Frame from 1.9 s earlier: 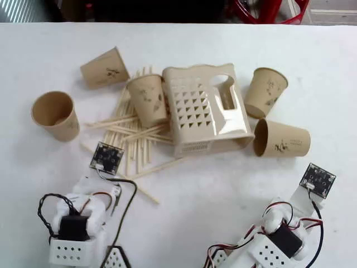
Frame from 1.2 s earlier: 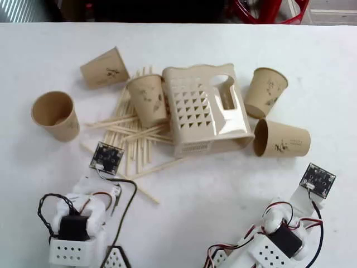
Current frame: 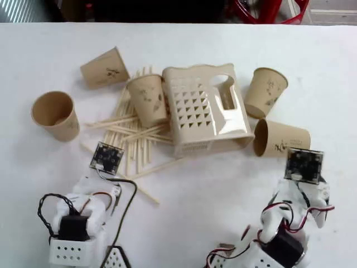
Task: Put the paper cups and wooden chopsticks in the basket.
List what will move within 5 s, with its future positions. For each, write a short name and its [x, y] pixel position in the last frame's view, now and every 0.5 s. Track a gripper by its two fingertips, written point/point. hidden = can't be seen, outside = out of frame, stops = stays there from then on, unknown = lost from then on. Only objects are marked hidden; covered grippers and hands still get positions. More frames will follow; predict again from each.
beige plastic basket: [207, 110] [207, 110] [207, 110] [207, 110] [207, 110] [208, 111] [211, 111] [198, 88] [176, 111] [174, 158] [182, 146]
brown paper cup: [282, 139] [282, 139] [282, 139] [282, 139] [282, 139] [284, 139] [293, 139] stops
brown paper cup: [266, 93] [266, 93] [266, 93] [266, 93] [266, 93] [266, 93] [269, 94] [275, 96] stops
brown paper cup: [148, 100] [148, 100] [148, 100] [148, 100] [148, 100] [142, 104] [117, 123] [113, 125] stops
right gripper: [283, 186]/[320, 180] [257, 148]/[290, 140] [231, 110]/[259, 101] [211, 81]/[236, 72] [219, 88]/[241, 81] [227, 92]/[245, 88] [233, 84]/[244, 81] [232, 62]/[244, 59] [218, 79]/[230, 69] [210, 128]/[218, 118] [222, 125]/[232, 114]

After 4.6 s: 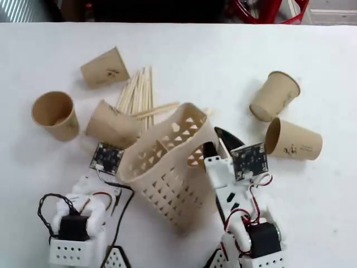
beige plastic basket: [174, 167] [184, 141] [210, 143] [210, 153] [214, 156] [227, 160] [217, 152] [201, 141] [190, 140] [205, 140] [211, 141]
right gripper: [209, 137]/[216, 127] [226, 122]/[235, 111] [250, 128]/[275, 122] [244, 144]/[269, 139] [245, 153]/[276, 143] [251, 157]/[282, 145] [246, 143]/[268, 129] [238, 124]/[249, 107] [226, 120]/[242, 107] [243, 124]/[256, 119] [247, 134]/[260, 129]

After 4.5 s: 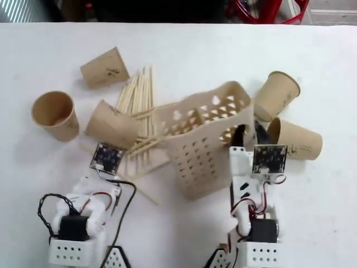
beige plastic basket: [205, 140] [211, 141] [217, 141] [216, 134] [207, 112] [196, 112] [190, 117] [199, 120] [210, 120] [218, 118] [217, 121]
brown paper cup: [113, 125] [113, 125] [113, 125] [113, 125] [113, 125] [113, 125] [113, 125] [114, 126] [105, 130] [91, 134] [92, 133]
wooden chopstick: [134, 115] [134, 115] [134, 115] [134, 115] [134, 115] [134, 115] [134, 115] [134, 114] [132, 105] [127, 88] [126, 83]
wooden chopstick: [134, 118] [134, 118] [134, 118] [134, 118] [134, 118] [134, 118] [134, 118] [134, 117] [134, 114] [134, 109] [134, 109]
right gripper: [243, 124]/[256, 119] [247, 134]/[260, 129] [251, 143]/[265, 139] [250, 137]/[263, 135] [244, 107]/[257, 110] [235, 105]/[248, 109] [231, 111]/[241, 112] [230, 123]/[245, 121] [233, 128]/[258, 126] [237, 126]/[271, 124] [238, 133]/[269, 129]

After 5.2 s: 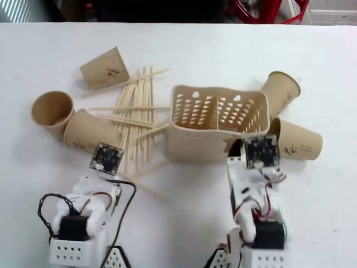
brown paper cup: [293, 140] [293, 140] [293, 140] [293, 140] [293, 140] [297, 139] [305, 137] [311, 133] [289, 119] [251, 103] [248, 106]
right gripper: [240, 138]/[270, 135] [248, 149]/[279, 143] [283, 145]/[313, 143] [296, 140]/[326, 141] [279, 137]/[309, 137] [282, 137]/[305, 136] [302, 140]/[319, 140] [316, 138]/[330, 138] [303, 121]/[317, 118] [271, 102]/[285, 96] [266, 107]/[277, 104]

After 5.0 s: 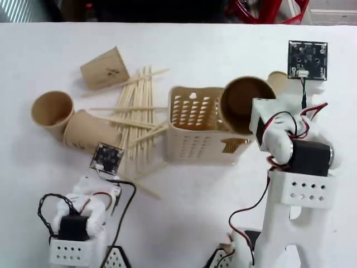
brown paper cup: [248, 106] [252, 112] [253, 114] [251, 112] [250, 108] [252, 102] [250, 113] [250, 116] [252, 100] [252, 102] [252, 109]
right gripper: [266, 107]/[277, 104] [266, 107]/[278, 105] [264, 105]/[277, 102] [260, 100]/[275, 97] [257, 92]/[278, 91] [252, 82]/[290, 83] [258, 79]/[311, 78] [253, 92]/[304, 83] [249, 80]/[299, 66] [247, 71]/[295, 56] [244, 65]/[292, 51]

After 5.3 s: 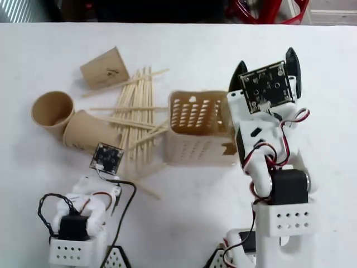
brown paper cup: [252, 113] [248, 115] [248, 115] [232, 104] [205, 108] [191, 111] stops
right gripper: [242, 61]/[291, 47] [255, 79]/[307, 66] [282, 102]/[329, 99] [277, 102]/[322, 95] [258, 113]/[301, 103] [252, 124]/[295, 114] [265, 128]/[309, 122] [276, 128]/[321, 124] [285, 105]/[324, 104] [295, 82]/[328, 83] [293, 74]/[323, 76]

